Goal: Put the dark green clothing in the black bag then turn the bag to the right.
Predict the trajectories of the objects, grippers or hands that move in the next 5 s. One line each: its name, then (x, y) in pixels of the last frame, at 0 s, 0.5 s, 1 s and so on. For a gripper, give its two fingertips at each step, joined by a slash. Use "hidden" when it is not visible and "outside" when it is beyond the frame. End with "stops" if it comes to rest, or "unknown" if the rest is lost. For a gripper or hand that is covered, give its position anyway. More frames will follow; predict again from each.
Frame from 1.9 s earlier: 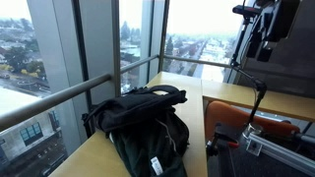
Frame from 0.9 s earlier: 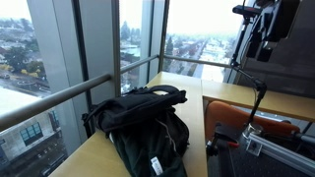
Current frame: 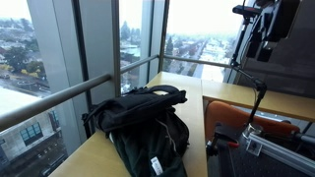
dark green clothing: (147, 152) (147, 152) (147, 152) (147, 152) (147, 152) (147, 152) (147, 152) (147, 153) (150, 151) (153, 144) (156, 136)
black backpack: (143, 123) (143, 123) (143, 123) (143, 123) (143, 123) (143, 123) (143, 123) (143, 123) (143, 122) (143, 119) (144, 115)
gripper: (250, 57)/(261, 61) (250, 57)/(261, 61) (250, 57)/(261, 61) (255, 61)/(279, 72) (203, 82)/(211, 107) (182, 122)/(173, 146) (170, 146)/(153, 169) (164, 168)/outside (158, 152)/(153, 157) (155, 102)/(154, 104) (151, 94)/(150, 96)

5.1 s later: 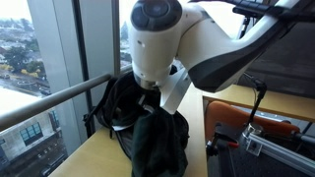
dark green clothing: (157, 138) (162, 133) (167, 133) (168, 141) (168, 143) (168, 143) (168, 143) (168, 143) (167, 141) (164, 133) (160, 124)
black backpack: (144, 115) (145, 110) (147, 108) (148, 111) (149, 113) stops
gripper: (150, 96)/(149, 98) (151, 97)/(150, 98) (153, 92)/(149, 98) (166, 90)/(154, 108) (201, 120)/(192, 150) (205, 143)/outside (190, 150)/outside (173, 151)/(171, 174) (169, 159)/(168, 166) (162, 124)/(162, 126) (166, 106)/(166, 107)

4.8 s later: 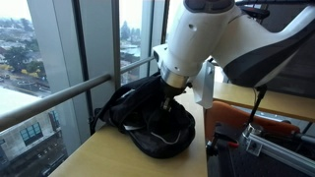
dark green clothing: (161, 123) (158, 124) hidden hidden (154, 124) stops
gripper: (165, 102)/(164, 104) (164, 113)/(164, 115) (155, 106)/(155, 107) (157, 106)/(154, 111) (168, 112)/(162, 131) (192, 130)/(194, 155) (189, 127)/(196, 150) (181, 128)/(189, 149) (186, 129)/(194, 149) (194, 135)/(204, 156) (192, 133)/(202, 152)

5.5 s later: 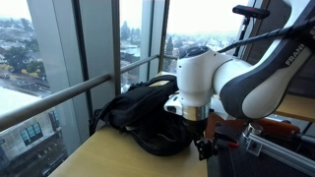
black backpack: (149, 115) (149, 115) (149, 116) (149, 116) (149, 115) (147, 107) (150, 89) (166, 87) (183, 87) (192, 90) (196, 93)
gripper: (190, 138)/(202, 158) (188, 142)/(201, 162) (186, 149)/(196, 165) (186, 151)/(189, 156) (186, 144)/(186, 145) (186, 118)/(187, 119) (185, 73)/(186, 74) (206, 27)/(206, 28) (226, 11)/(227, 11) (231, 8)/(233, 8) outside

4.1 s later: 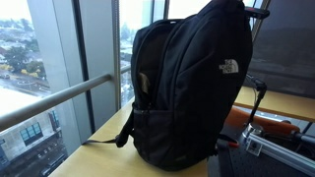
black backpack: (188, 88) (193, 91) (198, 94) (193, 92) (171, 79) (153, 68) (149, 80) (132, 95) (133, 105) (135, 118) (135, 125)
gripper: (226, 13)/(227, 14) outside outside outside outside outside outside outside outside (145, 42)/(145, 42) (141, 69)/(140, 69)

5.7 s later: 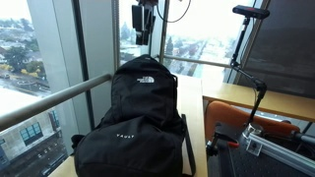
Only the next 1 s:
black backpack: (135, 125) (134, 138) (134, 138)
gripper: (146, 45)/(141, 45) outside outside

